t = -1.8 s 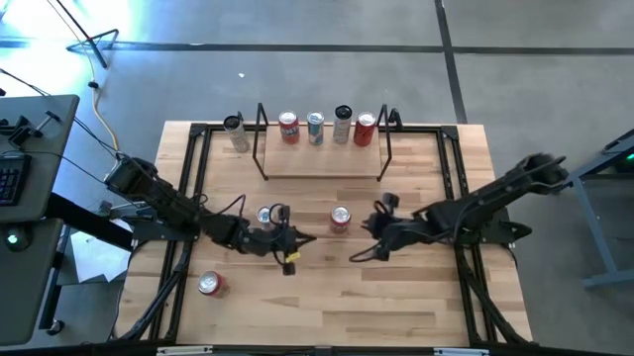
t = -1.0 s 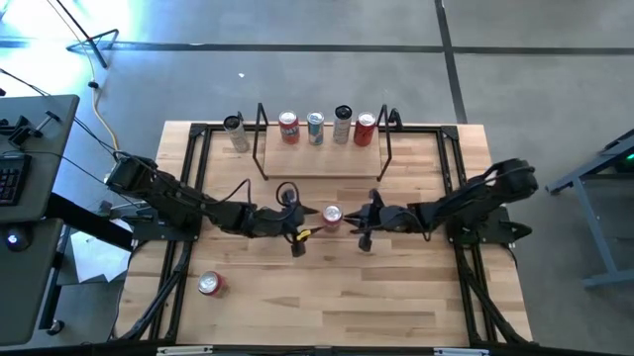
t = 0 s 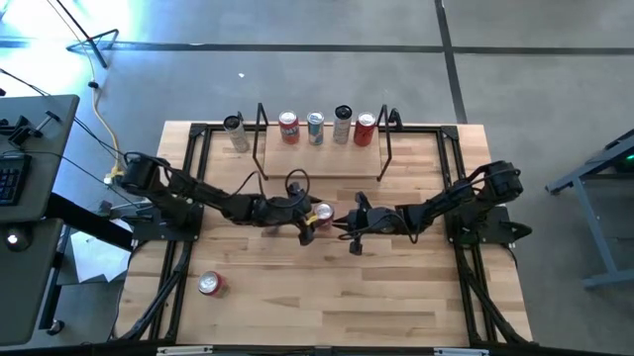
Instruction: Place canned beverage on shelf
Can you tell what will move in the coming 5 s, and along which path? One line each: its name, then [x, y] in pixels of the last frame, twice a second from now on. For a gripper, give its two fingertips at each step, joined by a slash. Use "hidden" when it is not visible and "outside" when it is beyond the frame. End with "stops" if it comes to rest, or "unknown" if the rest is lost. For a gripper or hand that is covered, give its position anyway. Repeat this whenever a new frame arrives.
red soda can with white lettering: [323, 216] [324, 215] [321, 212] [300, 175] [289, 151] stops
robot's left gripper: [322, 202]/[327, 221] [326, 201]/[331, 218] [323, 197]/[328, 212] [300, 160]/[308, 173] [284, 134]/[293, 144] [287, 137]/[296, 148] [287, 135]/[297, 148] [281, 133]/[290, 150] [276, 185]/[279, 193] [264, 187]/[265, 191] [262, 187]/[264, 191]
robot's right gripper: [332, 224]/[332, 222] [332, 224]/[332, 222] [332, 223]/[332, 222] [332, 223]/[332, 222] [332, 223]/[332, 222] [332, 223]/[332, 222] [332, 223]/[332, 222] [332, 221]/[332, 219] [316, 227]/[316, 223] [273, 231]/[273, 210] [262, 224]/[264, 204]

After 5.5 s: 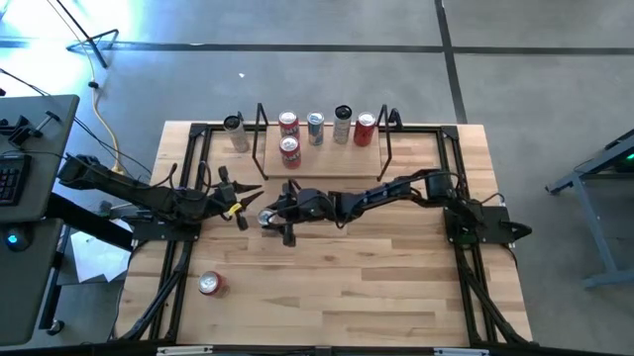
slim silver and blue can: [268, 222] [310, 185] [315, 150] stops
robot's right gripper: [262, 225]/[262, 211] [303, 186]/[304, 172] [310, 152]/[311, 139] [309, 147]/[311, 135] [308, 149]/[310, 137] [308, 148]/[311, 134] [308, 148]/[312, 134] [309, 144]/[313, 129] [314, 137]/[315, 135] [336, 110]/[336, 110] [345, 114]/[356, 102]

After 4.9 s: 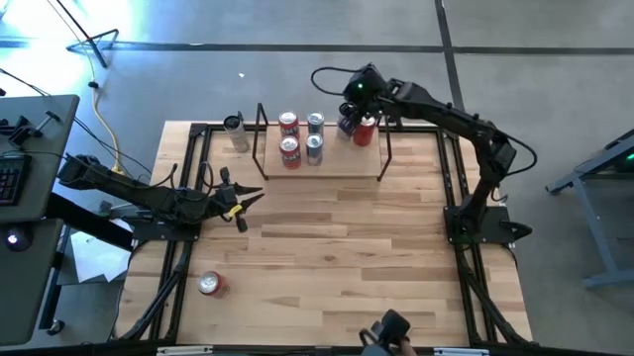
robot's left gripper: [263, 189]/[264, 193] [263, 189]/[264, 193] [263, 189]/[264, 193] [263, 189]/[264, 193] [263, 189]/[264, 193] [263, 189]/[264, 193] [261, 180]/[263, 184] [241, 159]/[241, 159] [229, 133]/[229, 133] [226, 124]/[235, 131] [221, 118]/[238, 126]
robot's right gripper: [345, 113]/[353, 104] [343, 118]/[355, 105] [339, 119]/[349, 108] [338, 117]/[349, 109] [335, 117]/[348, 112] [332, 119]/[346, 111] [325, 112]/[337, 100] [332, 127]/[333, 125] [350, 179]/[350, 179] [355, 188]/[355, 188] [355, 188]/[355, 188]

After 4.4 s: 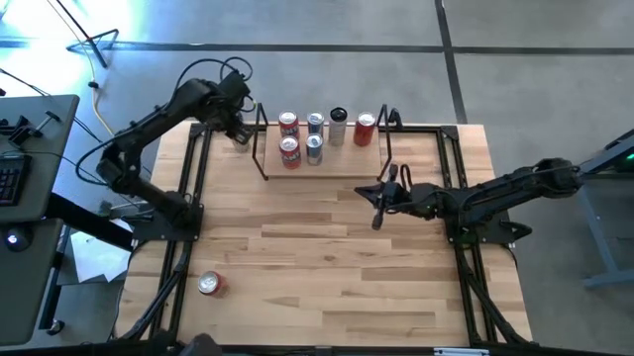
tall silver can with black top: [237, 133] [237, 133] [236, 137] [234, 156] [232, 174] [252, 195] [299, 210] [319, 207] stops
robot's left gripper: [226, 127]/[233, 131] [220, 119]/[237, 128] [226, 119]/[242, 126] [224, 125]/[236, 132] [210, 143]/[222, 152] [243, 180]/[253, 190] [292, 191]/[300, 203] [312, 186]/[319, 200] [315, 185]/[323, 202] [314, 189]/[315, 199] [291, 203]/[291, 204]
robot's right gripper: [355, 188]/[355, 188] [355, 188]/[355, 188] [355, 188]/[355, 188] [355, 188]/[355, 188] [355, 188]/[355, 188] [355, 190]/[355, 190] [355, 190]/[355, 190] [355, 190]/[355, 190] [355, 190]/[355, 190] [352, 195]/[352, 195] [340, 202]/[340, 201]

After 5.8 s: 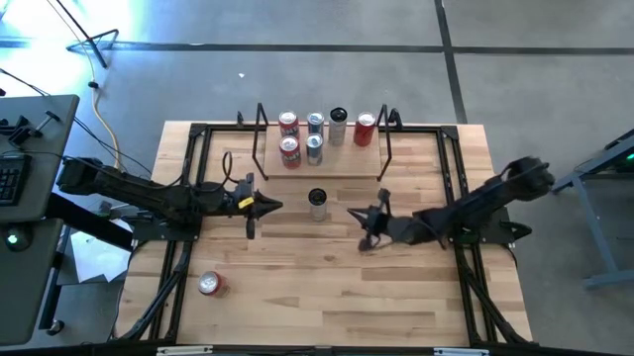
tall silver can with black top: [318, 205] [318, 205] [318, 205] [318, 204] [319, 202] [330, 191] [337, 173] [337, 155] stops
robot's right gripper: [346, 208]/[346, 208] [346, 223]/[346, 222] [322, 216]/[331, 200] [310, 202]/[324, 187] [306, 202]/[316, 188] [313, 205]/[319, 189] [334, 167]/[337, 150] [331, 152]/[334, 137] [331, 149]/[335, 135] [330, 149]/[335, 131] [334, 141]/[339, 123]

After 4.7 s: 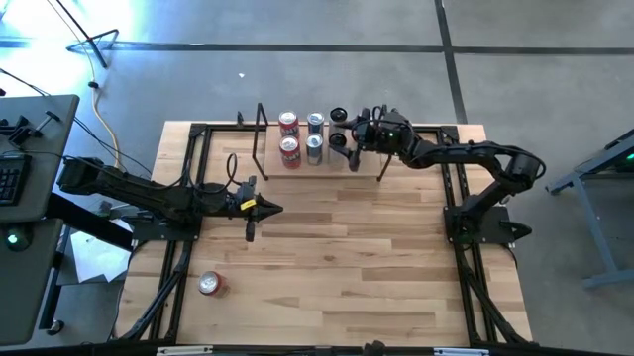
red soda can: [213, 285] [213, 285] [213, 285] [213, 285] [213, 285] hidden hidden hidden hidden hidden [279, 249]
robot's left gripper: [283, 209]/[283, 210] [283, 210]/[283, 210] [283, 209]/[283, 210] [282, 221]/[282, 221] [250, 243]/[250, 243] [221, 287]/[221, 288] [210, 274]/[222, 290] [203, 272]/[217, 291] [202, 273]/[214, 292] [219, 271]/[231, 283] [271, 230]/[281, 241]
robot's right gripper: [330, 145]/[335, 127] [335, 155]/[337, 142] [335, 155]/[335, 153] [335, 161]/[335, 161] [339, 198]/[339, 198] [345, 208]/[345, 208] stops

